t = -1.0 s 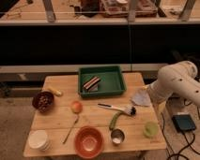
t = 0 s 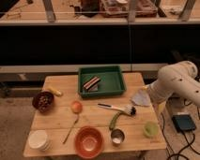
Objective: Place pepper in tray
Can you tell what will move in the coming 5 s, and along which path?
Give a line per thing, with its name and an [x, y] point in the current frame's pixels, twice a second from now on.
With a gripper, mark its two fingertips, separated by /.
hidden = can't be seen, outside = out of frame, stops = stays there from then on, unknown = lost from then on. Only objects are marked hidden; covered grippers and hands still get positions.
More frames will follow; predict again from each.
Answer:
green pepper: [115, 120] [115, 120] [115, 120] [115, 120] [115, 120] [115, 120] [115, 120] [115, 120] [112, 119] [117, 116] [112, 102]
robot's right gripper: [155, 110]/[140, 90] [156, 110]/[140, 90] [156, 110]/[140, 90] [145, 107]/[128, 90] [132, 114]/[114, 100] [126, 120]/[106, 110] [122, 125]/[103, 115] [117, 124]/[104, 117] [112, 122]/[108, 120] [116, 118]/[113, 116] [123, 99]/[120, 97]

